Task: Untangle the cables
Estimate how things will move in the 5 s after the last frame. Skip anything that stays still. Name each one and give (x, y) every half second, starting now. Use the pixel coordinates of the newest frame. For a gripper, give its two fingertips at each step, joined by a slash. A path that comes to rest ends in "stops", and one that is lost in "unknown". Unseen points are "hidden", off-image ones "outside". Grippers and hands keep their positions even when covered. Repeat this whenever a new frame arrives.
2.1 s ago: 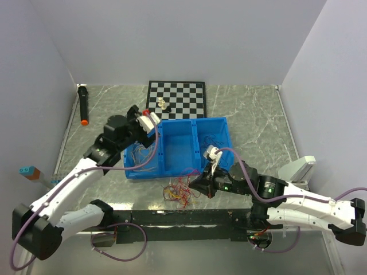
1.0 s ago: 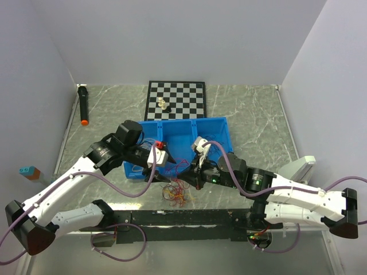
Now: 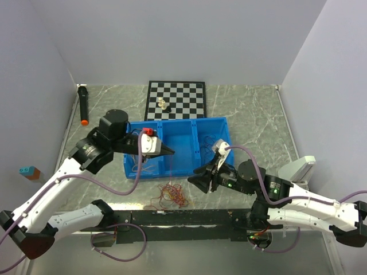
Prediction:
red cable: (173, 188) (170, 175) (166, 162) (162, 150) (163, 152) (163, 154) (157, 143) (140, 123) (162, 134) (169, 138) (163, 119)
yellow-orange cable: (174, 197) (172, 194) (171, 191) (170, 188) stops
black cable: (170, 196) (169, 194) (169, 191) stops
robot's left gripper: (174, 153)/(174, 153) (171, 119)/(171, 119) (165, 108)/(165, 108) (155, 84)/(155, 84) (124, 26)/(124, 26) outside outside outside outside outside outside
robot's right gripper: (187, 178)/(193, 171) (177, 189)/(185, 179) (167, 181)/(176, 171) (162, 177)/(171, 168) (161, 185)/(165, 179) (178, 195)/(182, 190) (192, 198)/(197, 194) (187, 176)/(194, 170) (190, 179)/(198, 173) (193, 178)/(200, 172) (194, 178)/(201, 173)

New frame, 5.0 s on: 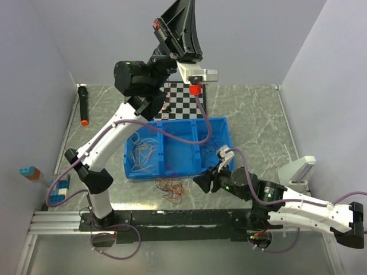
red cable: (162, 117) (173, 134) (177, 142) (175, 127) (174, 128) (181, 134) (181, 136) (179, 138) (180, 144) stops
robot's left gripper: outside outside (197, 16)/(197, 16) (190, 23)/(190, 23) (197, 54)/(197, 54) (197, 67)/(197, 67) (182, 93)/(182, 93) (192, 102)/(192, 102) (185, 130)/(185, 130) (182, 130)/(186, 137) (185, 103)/(192, 119)

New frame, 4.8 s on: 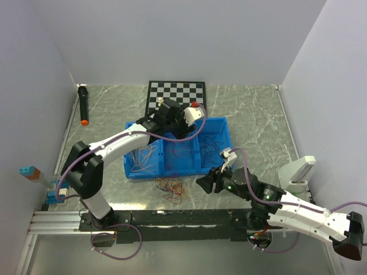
red cable: (171, 190) (171, 190) (171, 190) (171, 190) (171, 190) (171, 190) (188, 191) (201, 192) (194, 193) (190, 194) (187, 191)
yellow-orange cable: (171, 187) (171, 187) (171, 187) (171, 187) (171, 187) (173, 187) (187, 184) (198, 182) (192, 182) (188, 183) (187, 180)
black cable: (169, 188) (169, 188) (169, 188) (169, 188) (169, 188) (169, 188) (186, 190) (199, 190) (192, 190) (187, 191) (187, 189)
robot's left gripper: (183, 121)/(189, 133) (173, 95)/(182, 115) (160, 122)/(164, 144) (162, 127)/(165, 147) (165, 130)/(168, 150) (167, 131)/(170, 151) (168, 140)/(169, 160) (188, 152)/(186, 173) (194, 158)/(189, 178) (192, 166)/(187, 183) (190, 173)/(190, 173)
robot's right gripper: (197, 181)/(205, 176) (187, 189)/(196, 181) (172, 193)/(179, 184) (185, 198)/(185, 198) (183, 200)/(189, 194) (182, 196)/(182, 196) (194, 191)/(194, 191) (200, 178)/(200, 178) (195, 180)/(195, 180) (192, 179)/(192, 179) (189, 178)/(192, 172)

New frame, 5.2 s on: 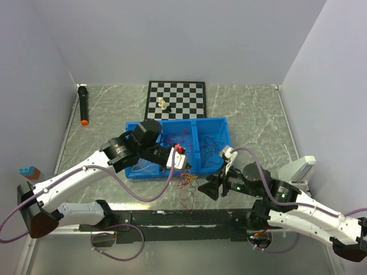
red cable: (186, 188) (186, 187) (188, 167) (183, 155) (185, 162) (181, 172) (182, 175) (183, 175) (184, 170) (184, 159) (184, 150)
yellow-orange cable: (188, 177) (189, 175) (193, 156) (185, 144) (186, 152) (185, 156) (184, 157) (184, 157) (185, 149) (180, 127) (176, 101)
black cable: (189, 187) (189, 185) (191, 167) (185, 157) (186, 162) (184, 168) (183, 170) (184, 170) (186, 169) (189, 169) (192, 172)
robot's left gripper: (191, 169)/(191, 169) (190, 167)/(190, 167) (193, 156)/(193, 156) (189, 135)/(189, 135) (189, 144)/(189, 144) (188, 145)/(188, 145) (189, 145)/(189, 145) (190, 146)/(190, 146) (190, 134)/(190, 134) (181, 87)/(181, 87) (167, 60)/(167, 60)
robot's right gripper: (197, 188)/(205, 179) (193, 190)/(201, 181) (193, 186)/(193, 186) (200, 190)/(200, 190) (198, 182)/(206, 171) (192, 179)/(201, 163) (188, 175)/(195, 160) (187, 167)/(188, 167) (193, 177)/(193, 177) (202, 189)/(202, 189) (206, 193)/(206, 193)

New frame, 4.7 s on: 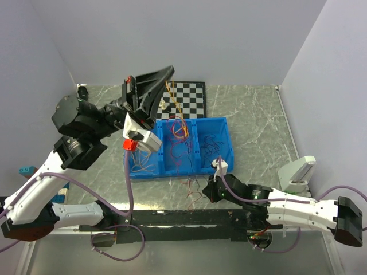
red cable: (183, 155) (184, 147) (174, 140) (173, 152) (178, 156) (182, 158) (187, 167) (193, 174) (187, 180) (182, 179) (181, 169)
yellow-orange cable: (178, 117) (174, 88) (164, 68) (171, 102) (180, 118) (186, 113) (179, 80) (171, 47) (165, 69) (150, 132) (145, 151)
black cable: (191, 169) (194, 174) (191, 194) (185, 196) (193, 198) stops
robot's left gripper: (174, 69)/(174, 69) (163, 32)/(163, 32) outside (175, 46)/(175, 46) (185, 69)/(185, 69) (190, 74)/(190, 74) (184, 31)/(184, 31) outside (157, 63)/(157, 63) (144, 110)/(144, 110) (142, 118)/(150, 131)
robot's right gripper: (203, 191)/(203, 191) (206, 195)/(206, 195) (209, 197)/(209, 197) (188, 175)/(199, 166) (183, 170)/(194, 153) (182, 163)/(182, 163) (192, 177)/(192, 177) (197, 186)/(197, 186) (197, 184)/(197, 184) (192, 170)/(192, 170) (190, 159)/(190, 159)

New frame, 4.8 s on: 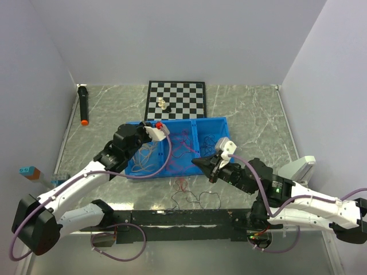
red cable: (180, 171) (181, 167) (179, 164) (175, 164) (174, 161) (175, 147) (174, 141) (175, 131) (167, 78) (180, 106) (188, 115)
black cable: (193, 200) (193, 200) (193, 200) (193, 200) (193, 199) (195, 195) (192, 194) (190, 193) (189, 192) (199, 193) (210, 174)
robot's left gripper: (145, 122)/(145, 122) (145, 111)/(157, 130) (181, 133)/(178, 160) (184, 152)/(179, 173) (185, 152)/(185, 152) (183, 122)/(183, 122) (185, 118)/(185, 118) (184, 110)/(184, 110) (173, 43)/(173, 43) (187, 75)/(187, 75) (193, 93)/(193, 93)
robot's right gripper: (192, 160)/(192, 160) (188, 160)/(188, 160) (184, 149)/(184, 149) (177, 146)/(177, 146) (177, 144)/(178, 142) (186, 176)/(198, 159) (186, 188)/(199, 176) (190, 185)/(190, 185) (197, 192)/(197, 192) (201, 183)/(201, 183) (216, 164)/(216, 164)

